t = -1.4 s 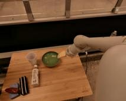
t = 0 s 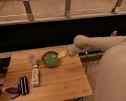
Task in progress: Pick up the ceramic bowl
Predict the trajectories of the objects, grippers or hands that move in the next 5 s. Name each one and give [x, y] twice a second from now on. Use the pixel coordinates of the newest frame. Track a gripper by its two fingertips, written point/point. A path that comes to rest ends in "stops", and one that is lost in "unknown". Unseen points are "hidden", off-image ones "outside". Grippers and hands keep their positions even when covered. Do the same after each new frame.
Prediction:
green ceramic bowl: [51, 59] [51, 59] [51, 59] [51, 59] [51, 59] [51, 59] [51, 59] [51, 59] [51, 59] [49, 59] [45, 61]
robot's right gripper: [59, 58]/[70, 57] [59, 58]/[70, 57] [59, 58]/[70, 57] [52, 57]/[64, 56] [54, 58]/[65, 57] [53, 59]/[63, 58] [52, 59]/[63, 59] [52, 60]/[63, 60] [53, 62]/[62, 63] [55, 62]/[59, 63] [53, 61]/[54, 61]

